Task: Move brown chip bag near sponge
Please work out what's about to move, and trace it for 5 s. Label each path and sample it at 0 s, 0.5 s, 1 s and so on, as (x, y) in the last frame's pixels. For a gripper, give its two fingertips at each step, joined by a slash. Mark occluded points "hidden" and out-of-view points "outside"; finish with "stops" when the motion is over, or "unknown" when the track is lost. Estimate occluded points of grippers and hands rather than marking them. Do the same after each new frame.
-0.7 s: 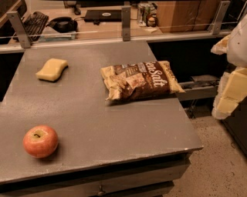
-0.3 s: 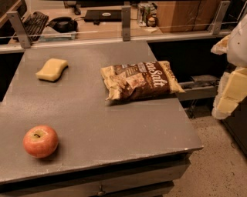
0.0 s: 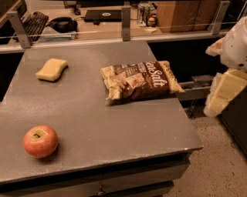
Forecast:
brown chip bag: (139, 81) (139, 81) (139, 81) (139, 81) (138, 77) (140, 72) (139, 69) (134, 64) (125, 53) (113, 48) (99, 49)
robot gripper with yellow fingers: (208, 114)/(207, 52) (178, 106)/(180, 55) (161, 101)/(165, 59) (151, 96)/(155, 64) (145, 84)/(147, 66) (147, 73)/(150, 61) (146, 67)/(149, 58) (141, 61)/(143, 52) (129, 49)/(132, 42) (116, 44)/(119, 37) (102, 45)/(106, 38)

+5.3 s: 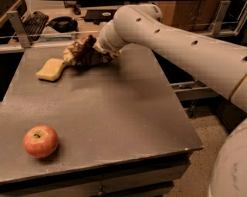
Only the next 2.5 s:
brown chip bag: (90, 52) (83, 55) (76, 58) stops
yellow sponge: (52, 70) (44, 73) (36, 76) stops
robot gripper with yellow fingers: (94, 47)/(97, 40) (86, 51)/(90, 43) (79, 54)/(83, 47) (74, 65)/(88, 42) (79, 71)/(100, 35) (86, 71)/(109, 30)

